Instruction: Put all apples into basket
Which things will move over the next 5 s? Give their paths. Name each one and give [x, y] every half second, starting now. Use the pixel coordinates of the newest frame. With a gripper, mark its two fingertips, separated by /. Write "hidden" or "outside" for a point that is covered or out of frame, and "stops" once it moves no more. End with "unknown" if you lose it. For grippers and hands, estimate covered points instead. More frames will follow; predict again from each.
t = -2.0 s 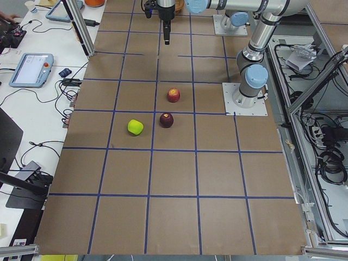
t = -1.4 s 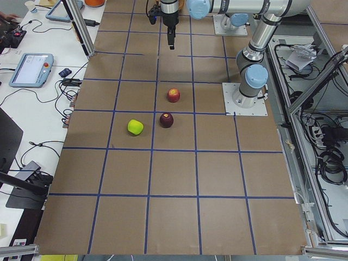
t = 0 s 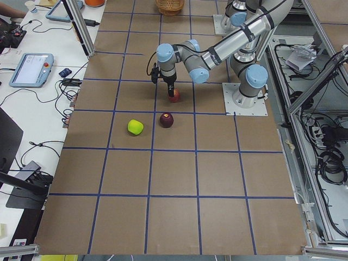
red-yellow apple: [173, 95] [174, 96] [173, 92] [167, 77] [162, 62] [159, 53] stops
robot's left gripper: [172, 96]/[172, 84] [173, 100]/[173, 88] [174, 102]/[174, 91] [165, 83]/[166, 74] [160, 58]/[162, 50] [157, 58]/[159, 49] [150, 59]/[152, 48] [152, 91]/[156, 79] [160, 119]/[164, 106] [164, 123]/[167, 109] [163, 125]/[166, 113]
robot's right gripper: outside outside outside outside outside outside outside outside outside [154, 27]/[154, 20] [155, 47]/[156, 39]

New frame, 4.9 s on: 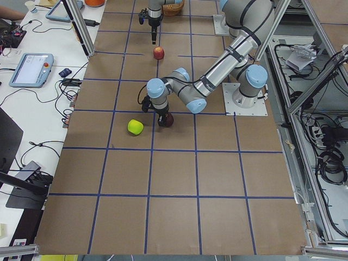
dark red apple: [166, 120] [164, 118] [163, 105] [163, 90] [161, 77] [158, 65] [156, 56] [154, 55] [153, 54] stops
robot's left gripper: [164, 124]/[167, 112] [161, 124]/[164, 113] [157, 102]/[159, 92] [160, 88]/[161, 78] [160, 86]/[161, 77] [156, 69]/[156, 60] [153, 57]/[153, 49] [151, 53]/[150, 45] [152, 56]/[151, 47] [150, 61]/[151, 51] [152, 83]/[154, 71]
robot's right gripper: [154, 43]/[155, 35] [156, 53]/[157, 45] [156, 58]/[156, 50] [157, 57]/[157, 51] [151, 37]/[150, 31] [154, 10]/[153, 4] outside outside outside outside [156, 16]/[155, 9]

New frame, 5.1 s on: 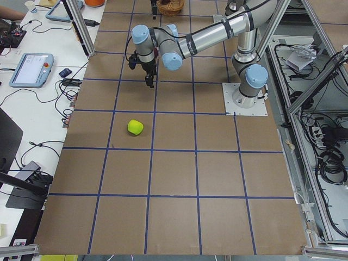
dark red apple: [152, 52] [152, 52] [152, 50] [151, 46] [150, 41] hidden hidden hidden hidden [172, 5] [172, 5]
green apple: [135, 127] [135, 127] [135, 127] [135, 127] [135, 127] [135, 128] [135, 129] [137, 115] [143, 88] [148, 64] [150, 58]
robot's left gripper: [152, 89]/[155, 77] [145, 111]/[151, 98] [135, 124]/[141, 111] [130, 129]/[137, 116] [128, 131]/[135, 118] [131, 136]/[137, 122] [133, 137]/[139, 124] [136, 123]/[140, 112] [142, 95]/[145, 85] [149, 70]/[150, 61] [152, 60]/[151, 52]
robot's right gripper: [154, 22]/[153, 15] [148, 46]/[148, 37] [149, 55]/[150, 46] [154, 57]/[153, 49] [150, 42]/[150, 35] [151, 12]/[150, 6] outside outside outside [161, 2]/outside [160, 15]/[159, 8]

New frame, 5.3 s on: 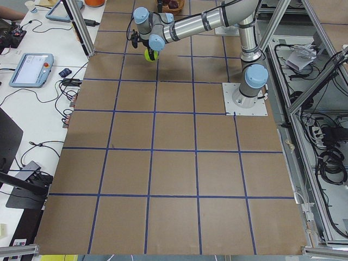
green apple: [151, 54] [151, 53] [152, 51] [152, 51] [153, 52] [153, 49] [152, 40] [150, 32] hidden hidden hidden
robot's left gripper: [154, 60]/[153, 52] [155, 57]/[153, 49] [154, 55]/[150, 45] [150, 56]/[147, 44] [158, 51]/[159, 39] [166, 45]/[168, 35] stops
robot's right gripper: [159, 19]/[159, 12] [159, 21]/[159, 14] [156, 24]/[156, 17] [153, 32]/[153, 24] [153, 47]/[153, 39] [151, 56]/[151, 47] [154, 59]/[153, 51] [152, 50]/[151, 42] [150, 21]/[149, 14] [161, 1]/outside outside

